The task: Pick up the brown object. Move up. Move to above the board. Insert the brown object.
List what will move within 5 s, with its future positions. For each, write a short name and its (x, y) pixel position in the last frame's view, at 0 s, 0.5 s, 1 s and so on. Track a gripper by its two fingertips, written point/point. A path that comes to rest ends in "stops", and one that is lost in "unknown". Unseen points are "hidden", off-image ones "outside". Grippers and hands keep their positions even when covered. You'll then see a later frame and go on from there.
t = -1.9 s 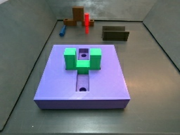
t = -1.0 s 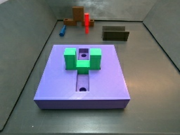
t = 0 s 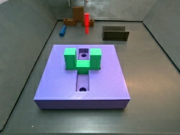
gripper: (85, 6)/(70, 5) (85, 7)/(71, 6) (86, 10)/(71, 8) (85, 11)/(71, 10) (85, 14)/(71, 12) (80, 12)/(74, 12) (80, 12)/(73, 12) (80, 11)/(74, 11) (80, 2)/(74, 2) outside outside

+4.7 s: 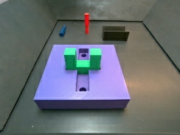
brown T-shaped block: hidden hidden hidden hidden hidden (90, 4) (89, 12) (87, 21) (86, 28) (85, 33) (85, 38)
gripper: outside outside outside outside outside outside outside (87, 6)/(79, 1) (84, 15)/(81, 9) (86, 23)/(87, 16) (86, 27)/(88, 20)

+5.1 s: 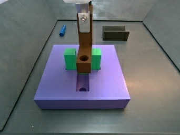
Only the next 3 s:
brown T-shaped block: (84, 39) (83, 44) (82, 49) (82, 55) (82, 59) (83, 62) (83, 65)
gripper: (85, 27)/(87, 20) (84, 30)/(84, 23) (82, 37)/(82, 29) (81, 47)/(81, 39) (81, 48)/(82, 40) (80, 52)/(81, 44) (84, 54)/(84, 46)

